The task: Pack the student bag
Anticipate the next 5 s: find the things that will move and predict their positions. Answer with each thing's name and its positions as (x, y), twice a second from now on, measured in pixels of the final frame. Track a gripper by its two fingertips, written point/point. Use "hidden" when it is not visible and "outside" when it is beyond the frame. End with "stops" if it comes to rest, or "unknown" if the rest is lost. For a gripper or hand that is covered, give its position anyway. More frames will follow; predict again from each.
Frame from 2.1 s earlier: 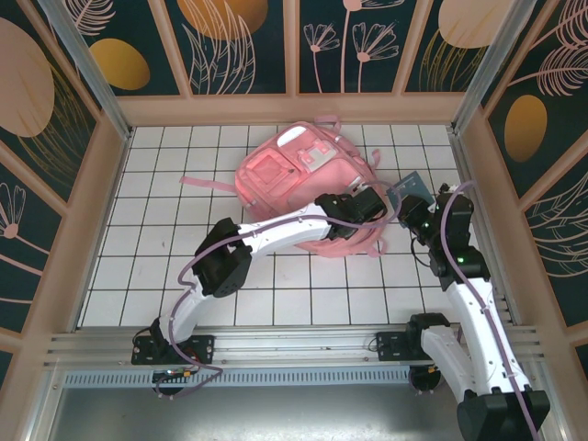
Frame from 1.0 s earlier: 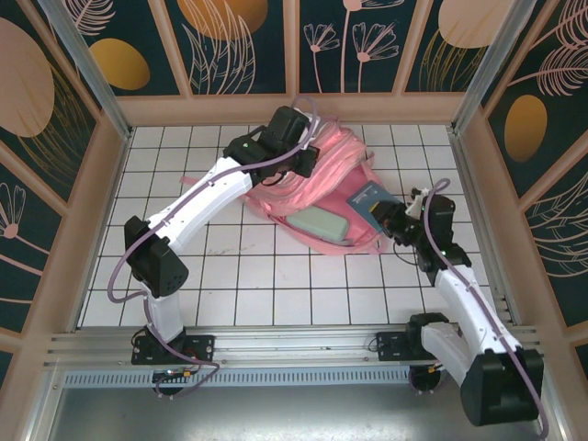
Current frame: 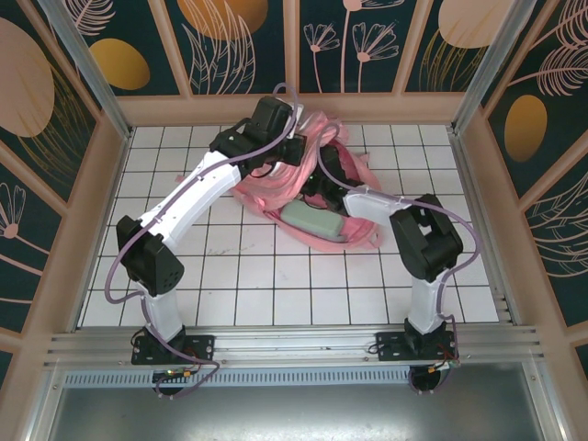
pink backpack: (305, 183) (303, 182) (303, 182) (305, 184) (304, 187) (293, 208) (278, 213) (276, 213) (279, 219) (270, 221) (252, 222)
pale green pencil case: (312, 219) (310, 218) (310, 220) (310, 223) (305, 230) (283, 255) hidden (266, 265) (274, 267) (268, 272) hidden
robot's left gripper: (300, 146)/(300, 146) (293, 147)/(294, 148) (295, 154)/(296, 154) (299, 171)/(300, 171) (307, 188)/(307, 189) (280, 209)/(281, 209) (269, 238)/(269, 239) (265, 230)/(265, 230) (269, 210)/(269, 210) (259, 241)/(259, 241) (246, 251)/(246, 251)
robot's right gripper: (277, 169)/(285, 175) (287, 177)/(305, 187) (327, 178)/(346, 188) (360, 191)/(380, 201) (382, 183)/(400, 197) (372, 189)/(387, 200) (353, 198)/(360, 203) (336, 196)/(344, 201) (346, 190)/(354, 194) (326, 219)/(329, 220) (325, 224)/(329, 225)

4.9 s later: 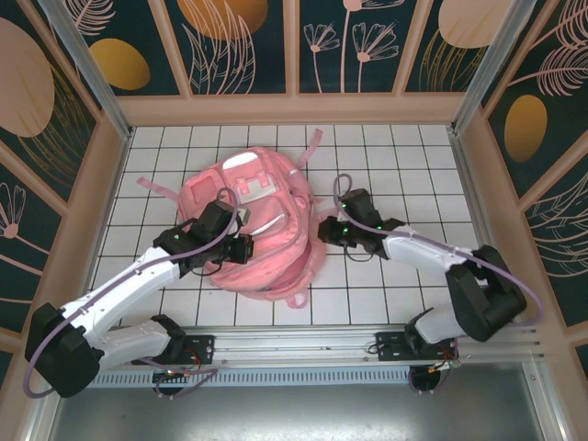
pink backpack: (253, 221) (244, 226) stops
robot's left gripper: (248, 247)/(248, 247) (247, 261)/(247, 261) stops
robot's right gripper: (319, 232)/(321, 233) (320, 205)/(328, 209) (307, 188)/(314, 200) (298, 182)/(303, 194) (294, 176)/(296, 187) (296, 186)/(298, 196) (304, 189)/(308, 196) (295, 181)/(301, 183) (292, 202)/(299, 202) (286, 202)/(299, 201) (314, 192)/(318, 192)

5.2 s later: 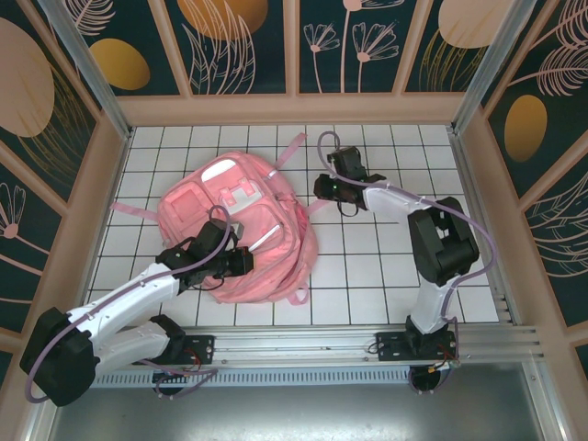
robot's right gripper: (317, 188)/(322, 188) (292, 198)/(297, 203) (283, 199)/(289, 209) (288, 208)/(289, 208) (307, 205)/(308, 205) (289, 198)/(295, 207) (286, 198)/(291, 207) (284, 186)/(287, 195) (296, 189)/(299, 197) (285, 189)/(290, 197) (282, 201)/(286, 207)

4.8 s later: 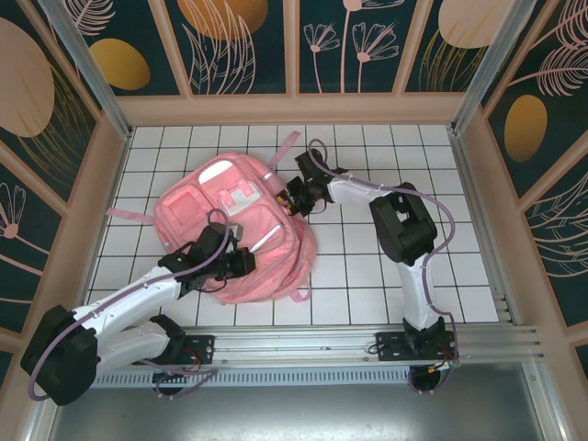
pink backpack: (238, 228) (238, 228) (238, 228) (239, 228) (276, 205) (280, 188) (276, 183) stops
robot's left gripper: (252, 263)/(253, 263) (251, 263)/(252, 263) (251, 263)/(251, 263) (252, 261)/(252, 261) (251, 232)/(261, 232) (233, 185)/(250, 187) (258, 206)/(276, 205) (277, 236)/(293, 233) (280, 233)/(289, 232) (281, 232)/(283, 231) (277, 231)/(278, 231)
robot's right gripper: (279, 201)/(284, 208) (303, 189)/(304, 189) (265, 165)/(278, 170) (273, 176)/(273, 177) (334, 178)/(334, 179) (329, 211)/(332, 212) (323, 220)/(331, 223) (324, 222)/(330, 224) (321, 227)/(327, 229) (319, 227)/(325, 230) (303, 220)/(315, 233)

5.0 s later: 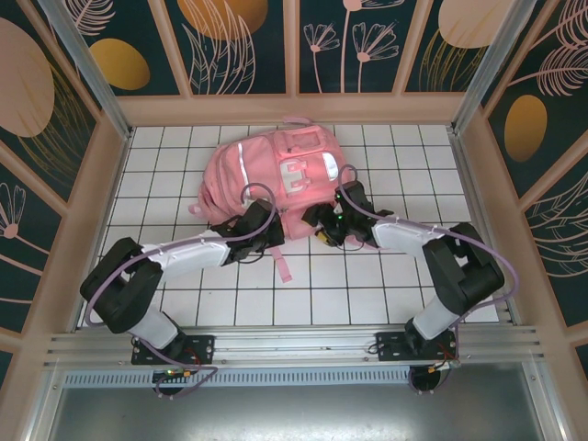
pink backpack: (273, 182) (269, 181) (283, 181) (311, 183) (311, 181) (311, 180) (311, 178) (283, 179) stops
robot's left gripper: (277, 231)/(278, 231) (269, 228)/(270, 228) (252, 225)/(253, 225) (255, 224)/(256, 224) (258, 219)/(259, 219) (268, 220)/(268, 219) (282, 230)/(282, 230) (299, 228)/(300, 228) (296, 228)/(296, 228) stops
robot's right gripper: (303, 220)/(315, 233) (304, 225)/(304, 225) (328, 216)/(329, 217) (362, 204)/(362, 205) (362, 188)/(373, 203) (382, 201)/(395, 218) (377, 186)/(384, 193) (351, 173)/(363, 183) (325, 216)/(331, 229) (312, 215)/(317, 226) (310, 224)/(310, 224)

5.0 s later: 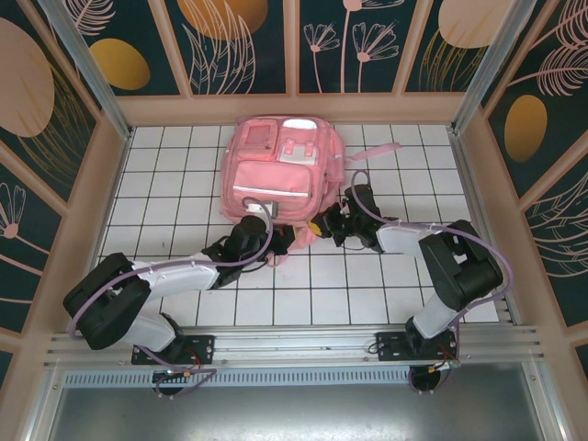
pink backpack: (282, 180) (284, 179) (287, 180) (289, 180) (291, 179) (292, 179) (294, 178) (296, 178) (298, 178) stops
robot's left gripper: (293, 229)/(294, 229) (284, 232)/(284, 232) (269, 234)/(269, 234) (263, 235)/(263, 235) (273, 237)/(274, 236) (297, 237)/(297, 237) (294, 239)/(295, 239) (273, 233)/(273, 233) (260, 222)/(261, 222) (257, 213)/(258, 213) (239, 217)/(258, 210)
robot's right gripper: (310, 224)/(310, 224) (317, 221)/(317, 221) (331, 216)/(331, 216) (348, 211)/(351, 216) (311, 221)/(322, 235) (309, 228)/(318, 244) (316, 232)/(316, 233) (325, 222)/(325, 222) (332, 218)/(332, 219) (337, 217)/(338, 218) (340, 221)/(340, 222)

